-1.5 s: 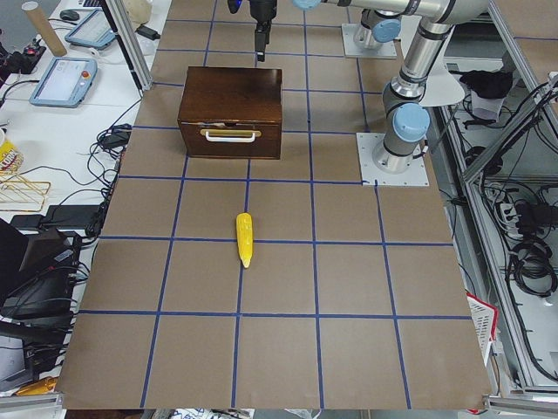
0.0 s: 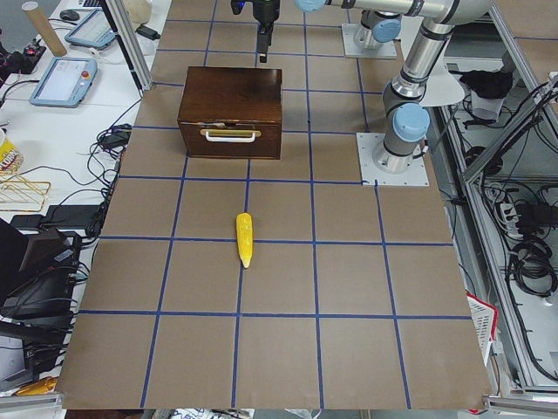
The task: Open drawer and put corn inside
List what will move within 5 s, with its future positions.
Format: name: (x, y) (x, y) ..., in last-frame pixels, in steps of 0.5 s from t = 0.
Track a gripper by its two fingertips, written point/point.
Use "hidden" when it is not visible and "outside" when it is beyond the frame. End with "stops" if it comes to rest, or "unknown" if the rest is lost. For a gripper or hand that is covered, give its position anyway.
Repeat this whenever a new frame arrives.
robot's left gripper: (264, 63)/(268, 48) (262, 63)/(266, 47) (258, 62)/(262, 46) (256, 63)/(260, 47) (255, 70)/(258, 53) (247, 99)/(249, 77) (241, 131)/(245, 108) (235, 151)/(243, 128) (237, 160)/(243, 137) (235, 159)/(239, 135) (235, 159)/(238, 135)

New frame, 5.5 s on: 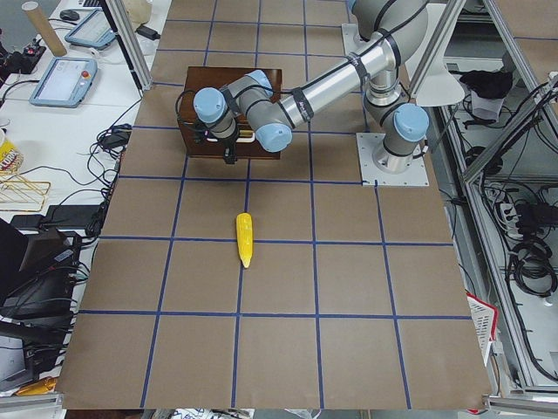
wooden drawer with white handle: (230, 130) (230, 130) (230, 130) (230, 131) (230, 134) (229, 138) (229, 141) (229, 144) stops
robot's left gripper: (235, 159)/(238, 136) (235, 161)/(237, 138) (235, 162)/(237, 139) (234, 164)/(236, 140) (234, 169)/(235, 145) (234, 176)/(234, 152) (234, 182)/(234, 158) (235, 186)/(234, 161) (236, 191)/(234, 166) stops

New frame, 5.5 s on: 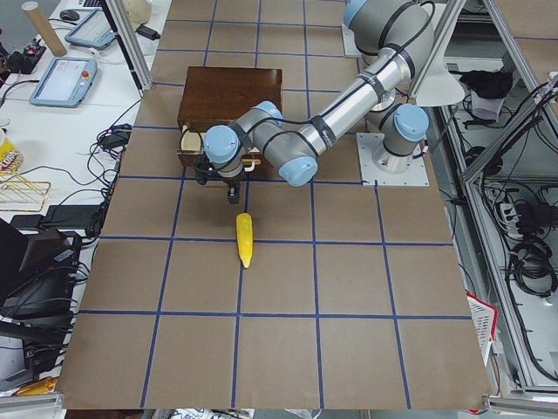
yellow corn cob: (245, 238) (245, 238) (245, 238) (245, 238) (245, 238) (245, 238) (245, 238) (244, 238) (243, 238) (241, 236) (230, 220)
robot's left gripper: (236, 197)/(237, 172) (235, 216)/(245, 193) (229, 226)/(250, 209) (235, 239)/(259, 227) (235, 241)/(260, 231) (235, 244)/(259, 235) (233, 245)/(256, 236) (234, 242)/(249, 236) (237, 240)/(244, 238) (234, 238)/(241, 235) (222, 218)/(230, 215)

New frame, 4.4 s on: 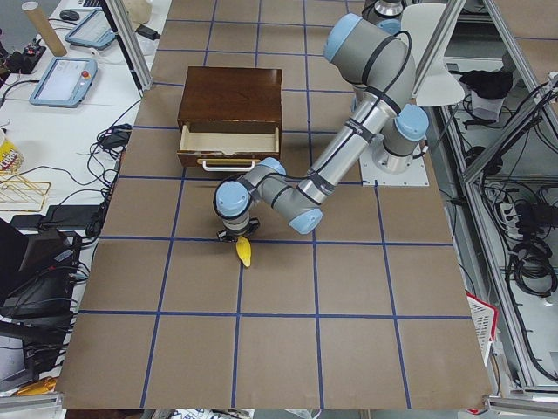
yellow corn cob: (242, 238) (231, 222) (220, 185) (218, 153) (223, 141) (227, 133) (230, 137) (232, 142) (231, 144) stops
robot's left gripper: (236, 239)/(242, 236) (224, 222)/(231, 219) (213, 185)/(219, 182) (214, 145)/(219, 141) (222, 133)/(224, 128) (227, 140)/(228, 134) (227, 145)/(228, 135) (224, 144)/(226, 123) (222, 115)/(226, 95) (234, 79)/(237, 61) (242, 64)/(246, 47)

